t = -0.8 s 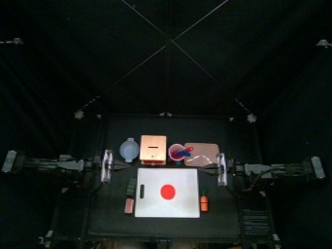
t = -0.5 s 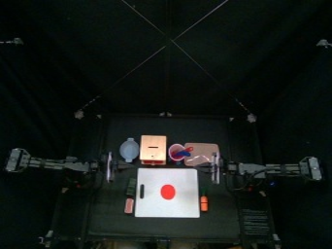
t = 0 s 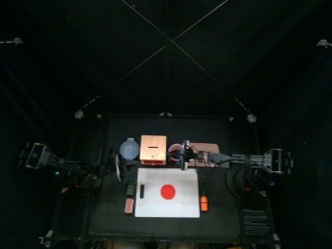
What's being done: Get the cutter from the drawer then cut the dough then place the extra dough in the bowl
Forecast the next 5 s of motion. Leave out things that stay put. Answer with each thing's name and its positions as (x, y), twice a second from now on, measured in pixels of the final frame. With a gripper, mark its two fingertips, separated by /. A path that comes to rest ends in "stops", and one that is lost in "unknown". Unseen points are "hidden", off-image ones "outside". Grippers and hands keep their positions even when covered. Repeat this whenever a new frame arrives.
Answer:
robot's left gripper: (136, 164)/(136, 164) (148, 162)/(148, 162) (149, 162)/(149, 162) (147, 163)/(151, 166) (150, 167)/(154, 168) (148, 164)/(153, 164) (148, 162)/(154, 162) (151, 161)/(156, 161) (151, 161)/(156, 161) (152, 162)/(156, 163) (152, 168)/(156, 169)
robot's right gripper: (171, 157)/(171, 156) (151, 148)/(151, 148) (149, 149)/(149, 149) (149, 150)/(149, 149) (149, 150)/(149, 150) stops

